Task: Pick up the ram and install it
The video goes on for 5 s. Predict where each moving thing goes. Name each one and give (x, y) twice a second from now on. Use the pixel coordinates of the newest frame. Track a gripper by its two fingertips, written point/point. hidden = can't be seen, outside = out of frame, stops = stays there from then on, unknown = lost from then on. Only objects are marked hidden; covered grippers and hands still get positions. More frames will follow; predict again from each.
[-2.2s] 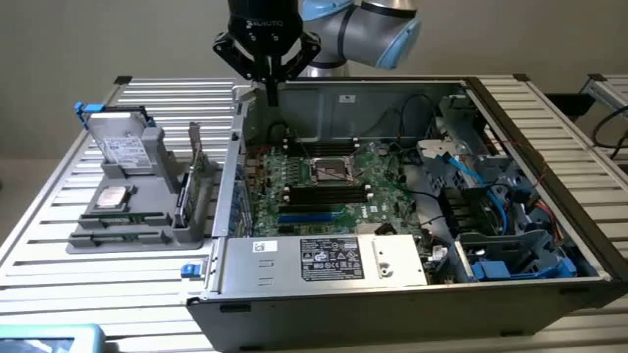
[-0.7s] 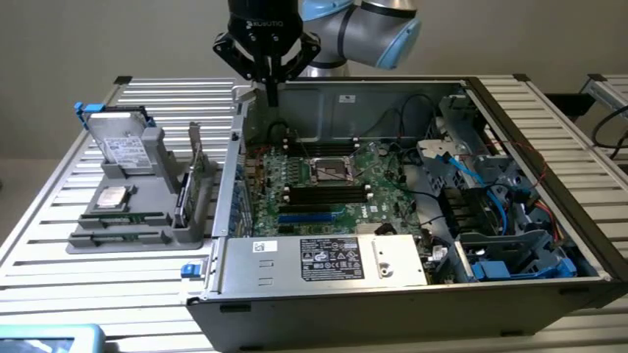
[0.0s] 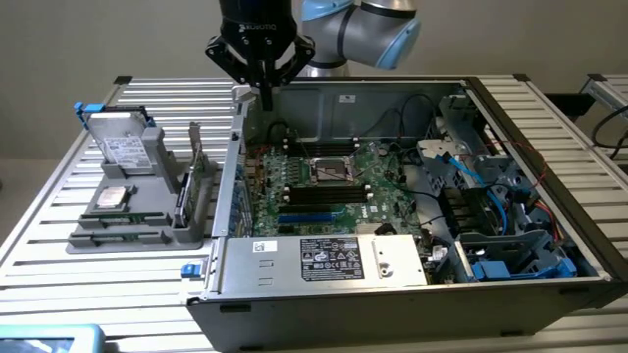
gripper: (266, 106)/(266, 106) (253, 109)/(253, 109) (237, 111)/(237, 111) (220, 114)/(220, 114) (205, 120)/(204, 120) (192, 128)/(192, 128) (177, 133)/(177, 133) (161, 136)/(161, 136) (150, 141)/(150, 141) (138, 147)/(138, 147) (123, 151)/(122, 151)

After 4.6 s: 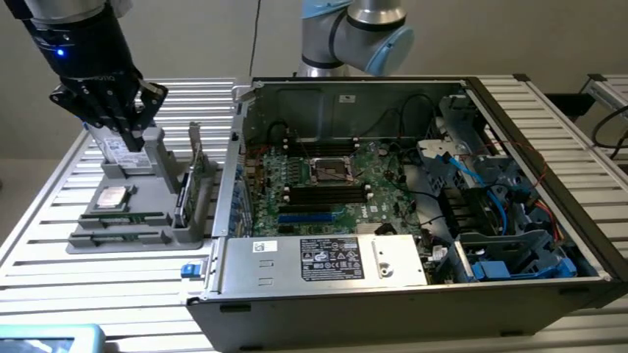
gripper: (135, 148)/(135, 148) (120, 152)/(119, 152) (104, 154)/(104, 154) (96, 156)/(95, 156) (86, 158)/(85, 158) (81, 158)/(81, 158) stops

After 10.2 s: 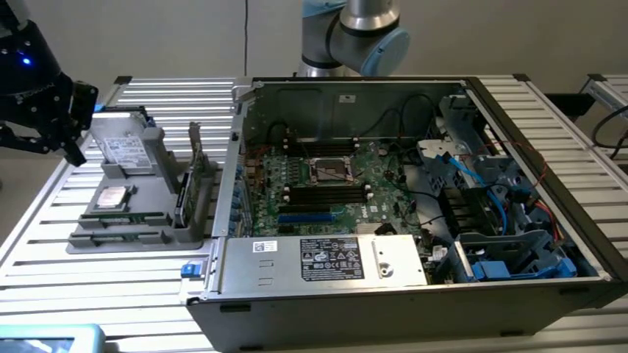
gripper: (77, 162)/(77, 162) (78, 162)/(77, 163) (78, 163)/(78, 163) (78, 163)/(78, 163) (78, 164)/(78, 164) (78, 164)/(78, 164) (78, 164)/(78, 164) (79, 163)/(77, 166) (84, 162)/(77, 172) (86, 168)/(77, 182) (89, 175)/(81, 189)

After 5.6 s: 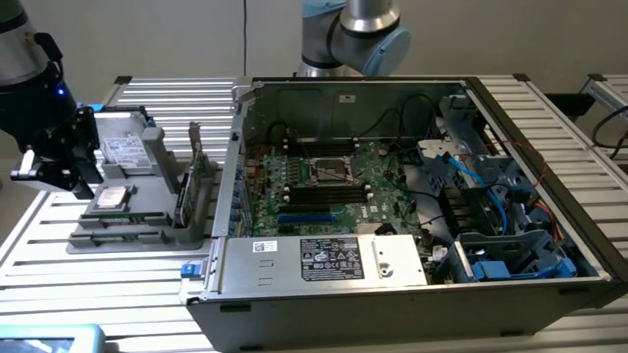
gripper: (95, 184)/(87, 198) (101, 190)/(93, 205) (104, 194)/(96, 209) (107, 198)/(100, 213) (111, 202)/(104, 217) (114, 206)/(107, 220) (117, 208)/(110, 223) (118, 213)/(112, 227) (120, 218)/(114, 232) (122, 221)/(117, 235) (124, 223)/(119, 237)

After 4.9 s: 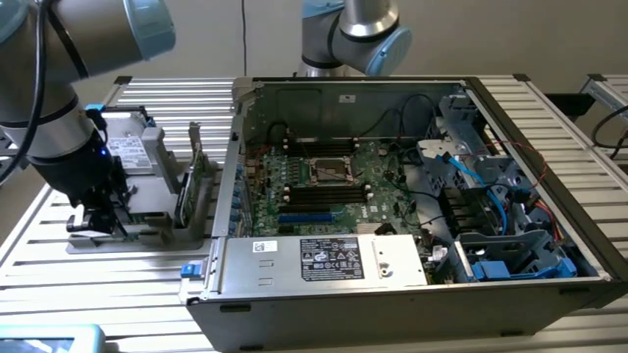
green RAM stick: (119, 237) (119, 237) (119, 237) (119, 237) (119, 237) (119, 237) (119, 237) (119, 237) (118, 236) (114, 229) (112, 226)
gripper: (123, 223)/(119, 237) (125, 225)/(120, 239) (127, 226)/(122, 240) (128, 225)/(123, 240) (128, 226)/(123, 241) (129, 228)/(123, 242) (129, 228)/(123, 243) (129, 229)/(123, 243) (127, 234)/(125, 238) (122, 228)/(121, 230) (116, 220)/(115, 222)

